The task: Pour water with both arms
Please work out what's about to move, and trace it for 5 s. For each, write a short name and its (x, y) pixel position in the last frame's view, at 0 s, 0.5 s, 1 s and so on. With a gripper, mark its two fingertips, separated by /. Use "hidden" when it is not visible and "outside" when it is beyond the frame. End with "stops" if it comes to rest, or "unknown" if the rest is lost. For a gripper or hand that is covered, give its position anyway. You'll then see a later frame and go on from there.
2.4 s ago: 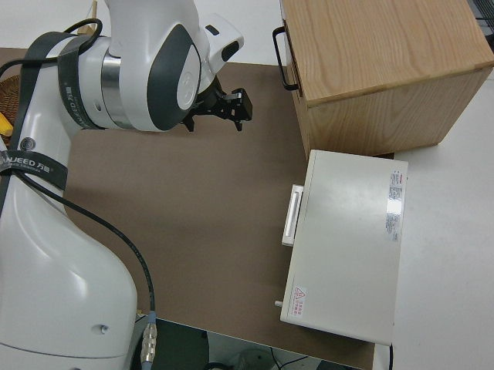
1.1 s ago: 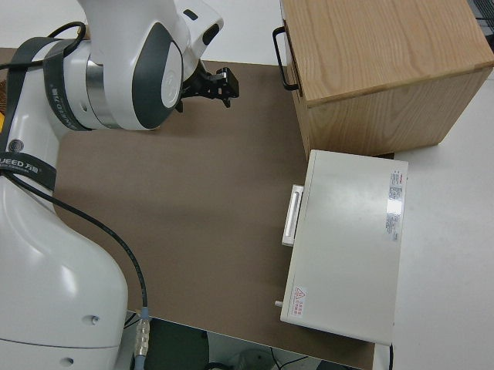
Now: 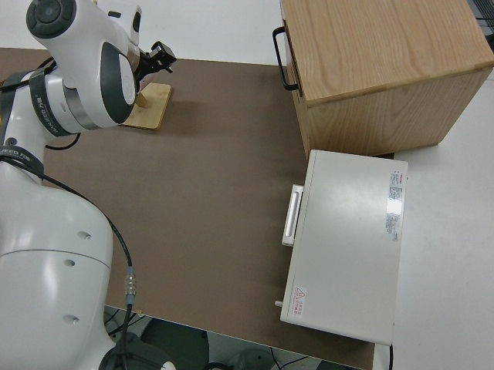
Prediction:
black robot gripper: (171, 72)/(137, 92) (165, 74)/(134, 92) (159, 69)/(130, 88) (154, 64)/(126, 84) (148, 59)/(123, 79) (148, 62)/(123, 81) (147, 64)/(124, 82) (147, 65)/(125, 82) (146, 66)/(129, 80) (145, 67)/(132, 77) (144, 68)/(136, 74)

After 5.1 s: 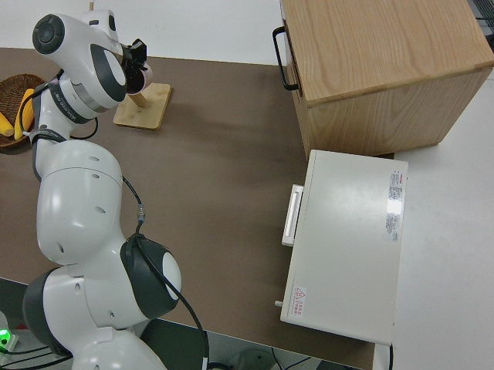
pink mug: (137, 78) (136, 78) (136, 77) (140, 76) (151, 74) (162, 72) (157, 83) (144, 101) (131, 119) (95, 118) (61, 120)
black robot gripper: (144, 69)/(137, 74) (144, 68)/(137, 74) (144, 68)/(137, 73) (148, 67)/(140, 72) (159, 64)/(152, 70) (171, 62)/(163, 68) (168, 76)/(160, 80) (158, 99)/(149, 100) (148, 122)/(139, 120) (108, 127)/(100, 124) (71, 133)/(63, 130)

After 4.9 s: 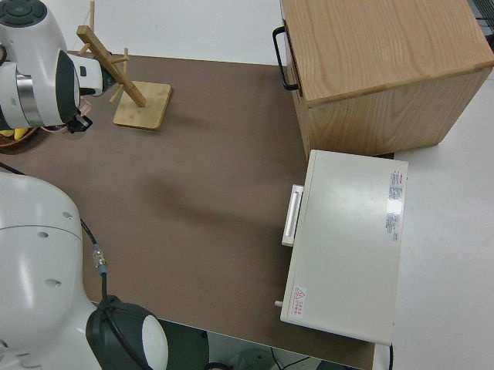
pink mug: (63, 118) (47, 130) hidden hidden hidden hidden hidden (58, 146) stops
black robot gripper: (73, 131)/(66, 128) (55, 146)/(48, 143) (54, 150)/(47, 146) (58, 150)/(51, 146) (61, 150)/(54, 145) (64, 151)/(49, 143) (67, 153)/(45, 142) (71, 155)/(41, 141) (88, 146)/(56, 136) (113, 132)/(80, 128) (149, 123)/(114, 124)

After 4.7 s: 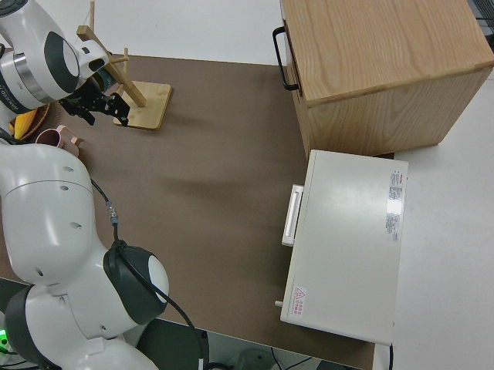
black robot gripper: (125, 125)/(92, 124) (171, 121)/(133, 123) (216, 118)/(174, 123) (224, 120)/(181, 125) (226, 124)/(182, 128) (228, 128)/(183, 131) (226, 124)/(180, 128) (223, 120)/(177, 124) (221, 116)/(174, 121) stops

